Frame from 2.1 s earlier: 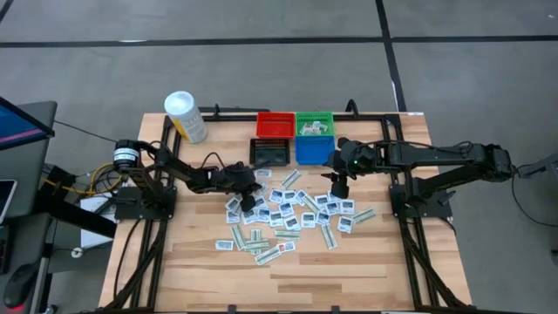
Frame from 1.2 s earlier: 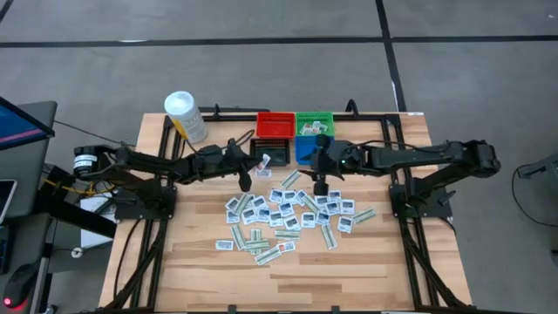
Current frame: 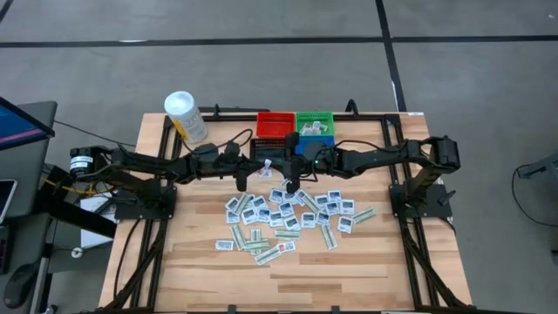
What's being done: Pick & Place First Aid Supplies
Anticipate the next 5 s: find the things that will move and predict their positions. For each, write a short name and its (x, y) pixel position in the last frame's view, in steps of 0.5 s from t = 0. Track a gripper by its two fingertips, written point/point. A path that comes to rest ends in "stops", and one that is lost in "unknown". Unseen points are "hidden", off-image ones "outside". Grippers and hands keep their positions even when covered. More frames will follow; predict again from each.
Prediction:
white and red medicine packet: (265, 165) (265, 165) (266, 164) (270, 160) (278, 154) (291, 144) (304, 133) stops
robot's left gripper: (264, 165)/(264, 165) (264, 165)/(264, 165) (264, 165)/(264, 165) (262, 156)/(264, 159) (259, 150)/(261, 156) (259, 150)/(261, 155) (258, 147)/(260, 151) (258, 147)/(260, 152) (257, 152)/(259, 156) (255, 160)/(257, 166) (254, 168)/(257, 173)
robot's right gripper: (268, 164)/(268, 157) (269, 162)/(269, 161) (270, 162)/(270, 162) (272, 163)/(272, 163) (294, 139)/(294, 139) (316, 122)/(316, 122) (318, 120)/(318, 119) (317, 122)/(320, 117) (313, 127)/(315, 122) (310, 131)/(313, 126) (313, 134)/(315, 129)

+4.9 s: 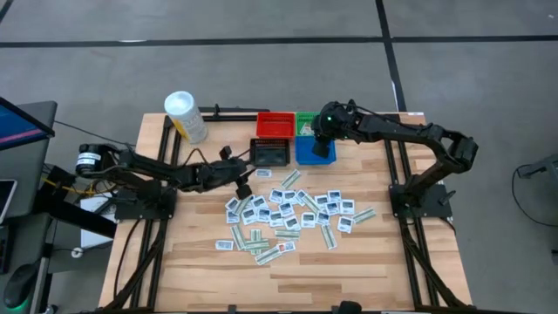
white and blue medicine packet: (263, 173) (263, 173) (263, 173) (263, 173) (263, 173) (263, 173) (266, 178) (269, 187) stops
robot's left gripper: (253, 164)/(256, 170) (256, 174)/(260, 178) (258, 175)/(263, 177) (260, 176)/(265, 179) (259, 174)/(264, 176) (258, 171)/(262, 174) (260, 176)/(264, 179) (262, 185)/(266, 189) (265, 178)/(269, 183) (266, 174)/(270, 178) (268, 183)/(272, 190)

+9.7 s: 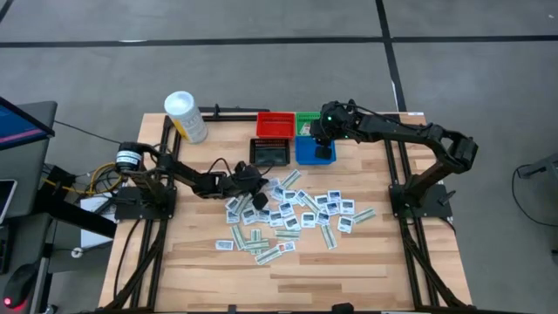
white and blue medicine packet: (272, 183) (274, 178) (275, 176) (275, 176) (276, 175) (279, 172) (281, 170) (281, 169) (281, 169) (294, 144) (310, 123)
robot's left gripper: (268, 181)/(268, 181) (269, 175)/(269, 175) (270, 174)/(270, 174) (271, 174)/(271, 174) (272, 174)/(272, 174) (274, 171)/(274, 171) (276, 169)/(276, 169) (276, 169)/(276, 169) (276, 167)/(277, 169) (267, 150)/(270, 153) (262, 164)/(264, 168)
robot's right gripper: (311, 137)/(311, 131) (304, 154)/(303, 149) (298, 169)/(296, 164) (293, 176)/(293, 166) (288, 179)/(288, 170) (286, 178)/(286, 168) (284, 173)/(284, 164) (283, 169)/(284, 168) (284, 169)/(284, 169) (293, 145)/(293, 145) (315, 120)/(315, 120)

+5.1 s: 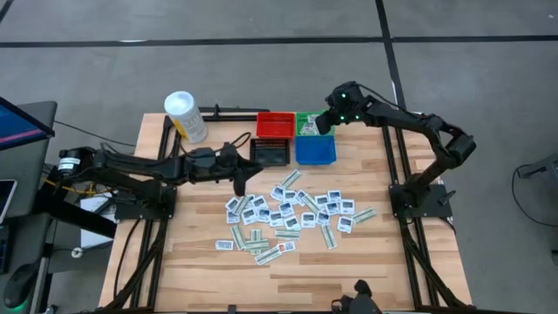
white and blue medicine packet: (315, 119) (308, 129) stops
white and blue medicine packet: (224, 245) (224, 245) (224, 245) (224, 245) (224, 245) (224, 245) (224, 245) (224, 245) (224, 245) (224, 243) (230, 232)
robot's left gripper: (260, 165)/(262, 169) (247, 164)/(249, 168) (244, 168)/(245, 172) (242, 171)/(244, 175) (236, 210)/(235, 214) (218, 236)/(218, 240) (216, 236)/(216, 240) (217, 239)/(217, 244) (217, 240)/(217, 242) (222, 237)/(222, 237) (228, 227)/(228, 227)
robot's right gripper: (316, 119)/(316, 119) (312, 127)/(320, 123) (302, 146)/(307, 136) (300, 180)/(302, 168) (307, 185)/(309, 172) (310, 185)/(311, 172) (310, 182)/(311, 169) (310, 181)/(311, 168) (310, 178)/(312, 165) (308, 177)/(311, 165) (300, 174)/(303, 162)

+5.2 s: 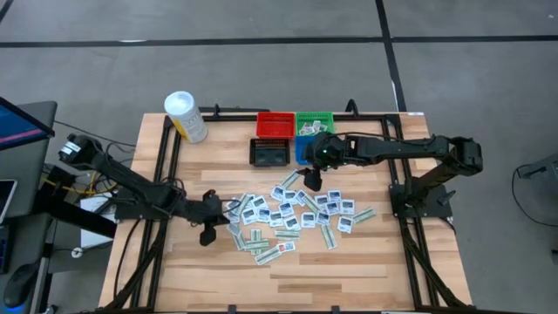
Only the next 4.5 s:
white and blue medicine packet: (233, 228) (238, 208) (244, 186) (248, 158) (246, 140) (255, 142) (255, 143) (258, 140) (263, 136) (268, 132)
robot's left gripper: (230, 222)/(230, 222) (234, 201)/(234, 201) (240, 181)/(240, 181) (241, 155)/(241, 155) (240, 141)/(240, 141) (249, 142)/(249, 142) (249, 142)/(249, 142) (250, 145)/(250, 145) (250, 145)/(251, 146) (252, 150)/(254, 153)
robot's right gripper: (297, 173)/(300, 161) (294, 172)/(298, 160) (288, 169)/(292, 157) (276, 156)/(280, 143) (269, 145)/(274, 134) (259, 148)/(265, 137) (260, 147)/(265, 137) (262, 143)/(263, 141) (262, 145)/(262, 145) (272, 130)/(272, 130)

